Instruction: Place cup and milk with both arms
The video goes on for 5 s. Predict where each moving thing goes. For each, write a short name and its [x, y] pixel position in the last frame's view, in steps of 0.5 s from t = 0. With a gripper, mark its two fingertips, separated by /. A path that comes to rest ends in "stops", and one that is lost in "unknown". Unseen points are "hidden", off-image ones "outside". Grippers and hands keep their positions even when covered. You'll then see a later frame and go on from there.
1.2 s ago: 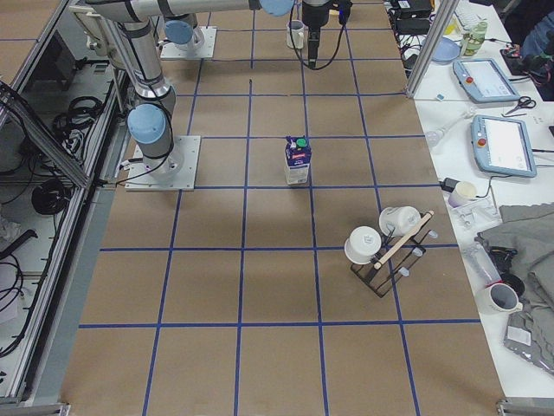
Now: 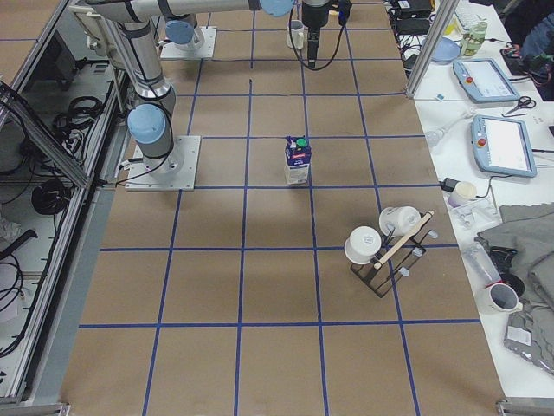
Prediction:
blue and white milk carton: [298, 161] [298, 161] [298, 161] [298, 161] [298, 161] [298, 161] [298, 161] [298, 161] [299, 161] [301, 161] [307, 155]
white cup: [296, 35] [296, 35] [296, 35] [296, 35] [296, 35] [296, 35] hidden hidden hidden hidden [300, 61]
right gripper: [313, 68]/[313, 62] [312, 68]/[312, 62] [312, 68]/[312, 62] [311, 69]/[311, 63] [311, 72]/[311, 66] [311, 80]/[311, 73] [314, 104]/[317, 96] [314, 124]/[318, 116] [311, 135]/[312, 127] [307, 146]/[305, 138] [312, 145]/[307, 139]

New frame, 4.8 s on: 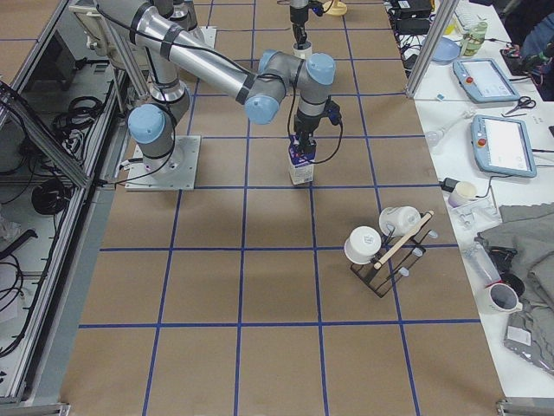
blue and white milk carton: [301, 161] [315, 147] [329, 134] [322, 119] [306, 103] [295, 94] stops
white cup: [302, 55] [298, 68] [294, 82] stops
left gripper: [301, 47]/[301, 43] [297, 60]/[297, 56] [293, 73]/[293, 70] outside outside outside outside outside outside outside outside
right gripper: [306, 152]/[301, 145] [319, 136]/[314, 131] [333, 120]/[327, 116] [326, 106]/[321, 102] [308, 91]/[306, 87] [299, 78]/[298, 73] [304, 66]/[304, 61] [310, 55]/[309, 49] [313, 50]/[313, 43] [315, 52]/[315, 46] [317, 54]/[317, 48]

